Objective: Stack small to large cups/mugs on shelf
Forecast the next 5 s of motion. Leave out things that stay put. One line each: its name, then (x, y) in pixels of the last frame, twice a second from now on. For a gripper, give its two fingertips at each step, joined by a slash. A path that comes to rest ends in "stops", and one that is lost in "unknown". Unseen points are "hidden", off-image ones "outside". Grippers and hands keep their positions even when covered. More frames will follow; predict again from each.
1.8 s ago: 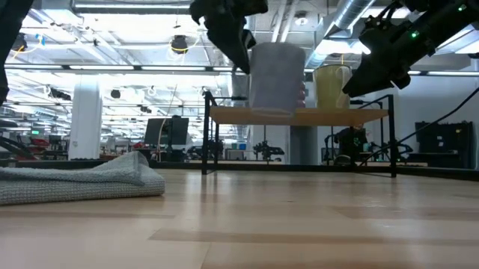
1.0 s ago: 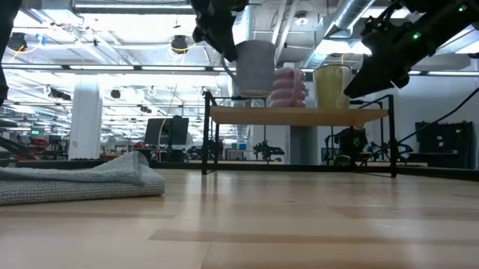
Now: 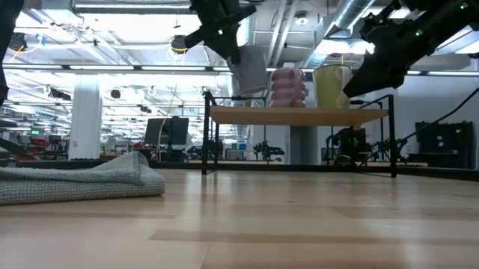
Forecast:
lavender mug: (249, 69) (244, 79) (240, 81) (240, 82) (240, 84) (238, 86) (246, 89) (245, 90) (241, 90) stops
robot's left gripper: (235, 63)/(237, 62) (231, 73)/(234, 72) (229, 75)/(232, 74) (229, 75)/(232, 74) (230, 76)/(233, 75) (222, 80)/(225, 79) (233, 85)/(236, 84) stops

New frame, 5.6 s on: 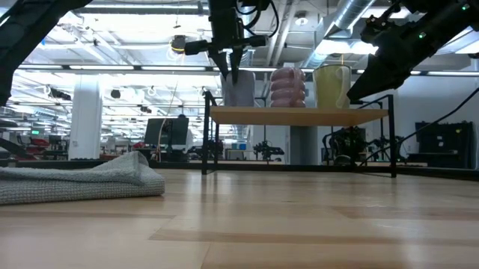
lavender mug: (238, 89) (240, 89) (243, 89) (245, 89) stops
robot's left gripper: (229, 83)/(233, 83) (231, 83)/(235, 83) (235, 83)/(239, 83) (238, 83)/(243, 82) (238, 84)/(245, 83) (238, 85)/(250, 82) (238, 85)/(252, 81) (239, 84)/(253, 80) (241, 84)/(254, 80) (229, 84)/(244, 80) (264, 40)/(274, 30)

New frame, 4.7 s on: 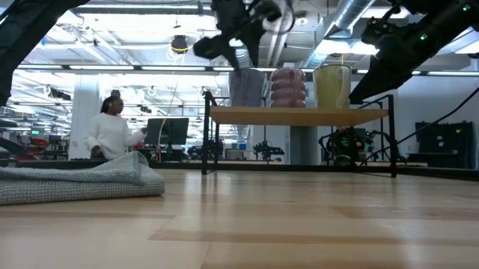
robot's left gripper: (241, 76)/(254, 70) (257, 17)/(266, 8) outside outside (158, 19)/(160, 11) (157, 36)/(158, 27) (154, 55)/(154, 50) (138, 43)/(136, 35) (131, 54)/(131, 49) (127, 58)/(130, 54) (123, 59)/(128, 57)
robot's right gripper: (350, 99)/(352, 100) (343, 84)/(346, 87) outside/(338, 8) outside (357, 17)/(355, 29) (363, 35)/(359, 47) (365, 70)/(361, 78) (367, 65)/(362, 72) (357, 84)/(360, 86) (358, 89)/(364, 90) (358, 90)/(364, 91)

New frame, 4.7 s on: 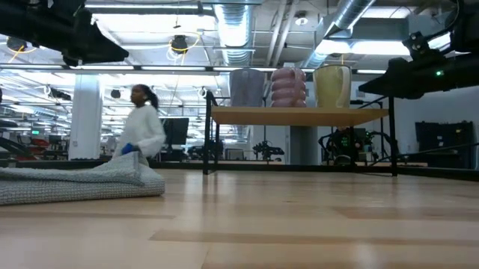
robot's left gripper: (126, 59)/(130, 56) (122, 60)/(127, 58) (113, 72)/(120, 72) (125, 57)/(130, 55) (123, 75)/(130, 74) (116, 85)/(125, 85) (113, 99)/(121, 100) (116, 104)/(123, 104) stops
robot's right gripper: (359, 90)/(365, 91) (359, 90)/(365, 91) (359, 90)/(365, 91) (359, 90)/(365, 91) (359, 91)/(365, 91) (359, 91)/(365, 92) (359, 91)/(365, 92) (359, 92)/(365, 92) (359, 101)/(365, 101) stops

